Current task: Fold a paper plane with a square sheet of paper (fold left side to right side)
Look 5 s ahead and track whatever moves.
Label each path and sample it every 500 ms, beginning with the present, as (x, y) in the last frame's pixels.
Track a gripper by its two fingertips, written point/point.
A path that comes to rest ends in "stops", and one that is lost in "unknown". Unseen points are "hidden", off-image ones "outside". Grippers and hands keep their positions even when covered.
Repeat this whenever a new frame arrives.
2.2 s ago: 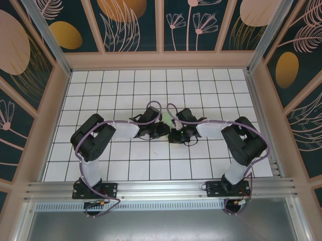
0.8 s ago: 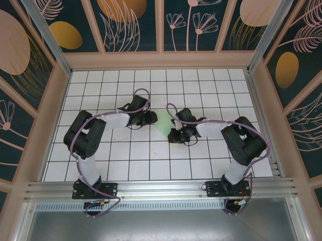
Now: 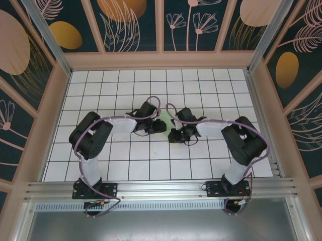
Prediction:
robot's left gripper: (161, 130)/(165, 130) (162, 130)/(166, 129) (162, 130)/(166, 129) (162, 130)/(166, 129) (162, 130)/(166, 129) (161, 123)/(168, 121) (148, 123)/(156, 120) (149, 123)/(157, 120) (150, 125)/(158, 122) (156, 126)/(163, 122) (161, 125)/(166, 123)
robot's right gripper: (170, 141)/(172, 141) (170, 133)/(170, 134) (168, 136)/(168, 137) (168, 138)/(168, 138) (173, 143)/(173, 143) (179, 130)/(183, 131) (175, 124)/(180, 125) (171, 124)/(174, 124) stops

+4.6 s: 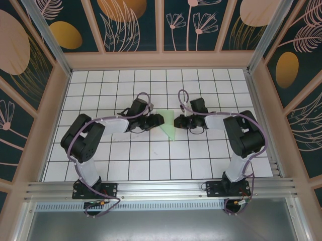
robot's left gripper: (157, 126)/(164, 123) (162, 124)/(166, 122) (163, 123)/(164, 123) (164, 125)/(164, 125) (164, 125)/(164, 125) (163, 126)/(165, 124) (160, 124)/(165, 121) (149, 112)/(155, 108) (154, 123)/(159, 120) (162, 126)/(166, 124) (163, 128)/(167, 125)
robot's right gripper: (174, 124)/(174, 125) (173, 124)/(175, 125) (178, 117)/(183, 117) (169, 135)/(176, 133) (167, 137)/(174, 133) (167, 137)/(173, 134) (169, 136)/(172, 135) (169, 137)/(170, 136) (170, 136)/(171, 136) (169, 138)/(170, 137) (169, 139)/(170, 138)

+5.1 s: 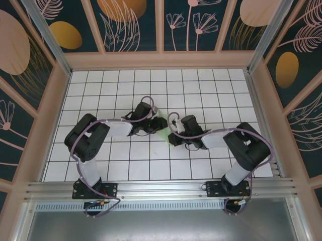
robot's left gripper: (163, 128)/(168, 126) (162, 129)/(167, 127) (162, 129)/(167, 127) (162, 129)/(167, 127) (162, 129)/(167, 127) (162, 129)/(167, 127) (162, 129)/(167, 127) (160, 128)/(165, 126) (160, 120)/(164, 118) (162, 122)/(166, 120) (162, 124)/(166, 122)
robot's right gripper: (169, 138)/(170, 138) (167, 139)/(170, 138) (170, 129)/(175, 129) (170, 122)/(173, 123) (169, 124)/(171, 124) (169, 123)/(169, 123) stops

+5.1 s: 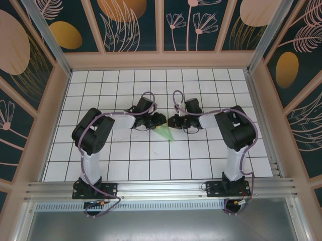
robot's right gripper: (167, 125)/(168, 125) (168, 120)/(171, 120) (162, 133)/(164, 133) (163, 135)/(165, 135) (164, 136)/(166, 136) (165, 137)/(167, 137) (165, 138)/(167, 138) (166, 139)/(168, 139) (168, 141)/(170, 141) (174, 145)/(175, 145) (169, 137)/(170, 137)

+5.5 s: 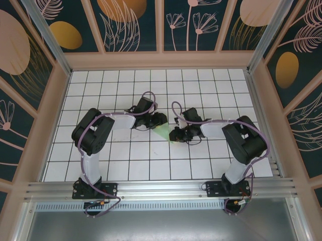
robot's left gripper: (161, 124)/(166, 121) (161, 122)/(165, 120) (166, 131)/(169, 129) (167, 133)/(170, 131) (167, 132)/(170, 131) (162, 126)/(165, 124) (159, 122)/(163, 120) (155, 116)/(159, 114) (144, 109)/(149, 107) (141, 112)/(147, 108) (154, 124)/(159, 120)
robot's right gripper: (170, 140)/(172, 140) (170, 140)/(172, 140) (170, 140)/(172, 140) (170, 140)/(171, 140) (170, 140)/(171, 140) (170, 140)/(171, 140) (170, 140)/(171, 140) (170, 140)/(171, 140) (170, 140)/(171, 140) (173, 126)/(177, 126) (183, 119)/(189, 120)

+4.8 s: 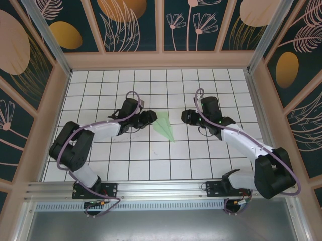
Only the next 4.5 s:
light green paper: (163, 125) (163, 125) (163, 125) (165, 113) (170, 101) (171, 101) (170, 104) (169, 108) (169, 114) (170, 122)
robot's left gripper: (151, 121)/(156, 118) (156, 122)/(161, 119) (160, 119)/(165, 116) (165, 109)/(165, 109) (169, 90)/(169, 90) (171, 93)/(171, 93) (169, 95)/(171, 94) (130, 88)/(139, 86) (103, 99)/(113, 93) (104, 100)/(115, 94)
robot's right gripper: (182, 116)/(188, 116) (185, 121)/(190, 122) (185, 123)/(191, 124) (187, 117)/(196, 121) (185, 116)/(189, 118) (176, 113)/(178, 114) (177, 113)/(177, 113) (173, 110)/(173, 110) (177, 123)/(177, 123) (172, 132)/(175, 129)

